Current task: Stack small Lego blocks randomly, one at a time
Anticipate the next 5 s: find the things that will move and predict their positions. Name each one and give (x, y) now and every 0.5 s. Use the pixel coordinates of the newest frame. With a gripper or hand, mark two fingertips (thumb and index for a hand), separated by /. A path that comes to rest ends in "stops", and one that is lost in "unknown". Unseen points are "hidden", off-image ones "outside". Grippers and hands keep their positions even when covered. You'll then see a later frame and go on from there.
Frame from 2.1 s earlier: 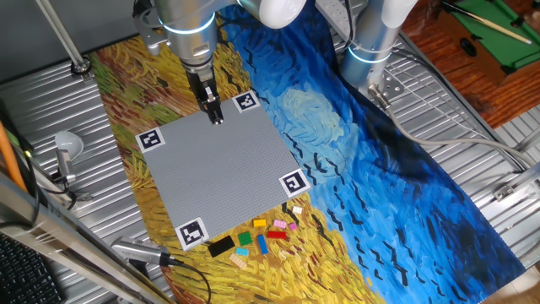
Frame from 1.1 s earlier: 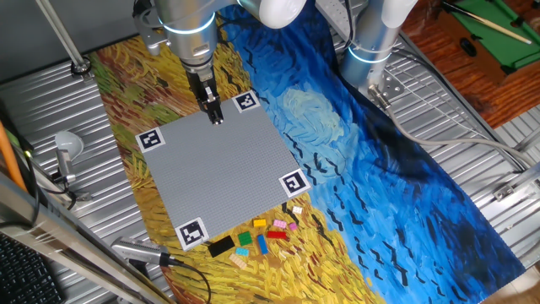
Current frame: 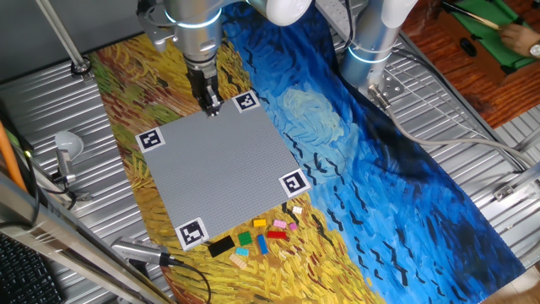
human hand: (503, 40)/(499, 30) (500, 41)/(495, 32) (499, 39)/(496, 30) (497, 34)/(496, 22) (490, 37)/(481, 29) (496, 42)/(489, 34) outside outside outside outside outside
gripper: (211, 118)/(204, 108) (208, 112)/(208, 112) (208, 112)/(208, 112) (212, 112)/(212, 112) (204, 114)/(204, 114) (193, 120)/(193, 120) (193, 119)/(193, 119) (193, 119)/(193, 119) (195, 134)/(195, 134) (203, 158)/(203, 158) (205, 157)/(205, 157)

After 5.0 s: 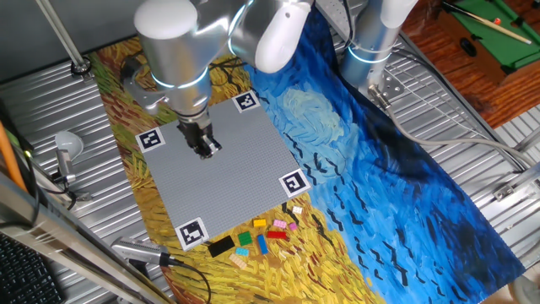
gripper: (207, 158)/(207, 158) (220, 187)/(220, 187) (221, 187)/(221, 187) (221, 198)/(221, 198) (220, 221)/(220, 221) (220, 222)/(220, 222) (221, 232)/(218, 230) (224, 236)/(220, 230) (225, 243)/(220, 237) (225, 247)/(221, 241) (229, 248)/(221, 236)

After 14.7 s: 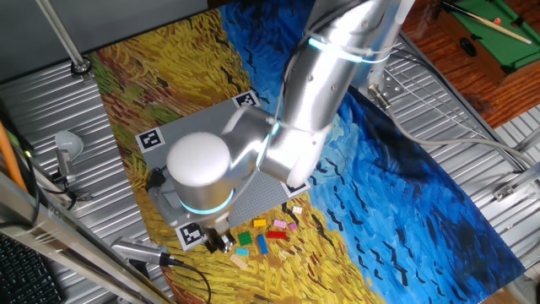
black Lego brick: (217, 242) (218, 235) (218, 228) (216, 215) (216, 211) (217, 214) (217, 215) (218, 215) (218, 217) stops
gripper: (222, 244)/(215, 236) (223, 226)/(216, 219) (222, 228)/(215, 221) (218, 215)/(212, 207) (220, 211)/(215, 203) (220, 218)/(215, 210) (221, 219)/(216, 210) (221, 220)/(216, 211) stops

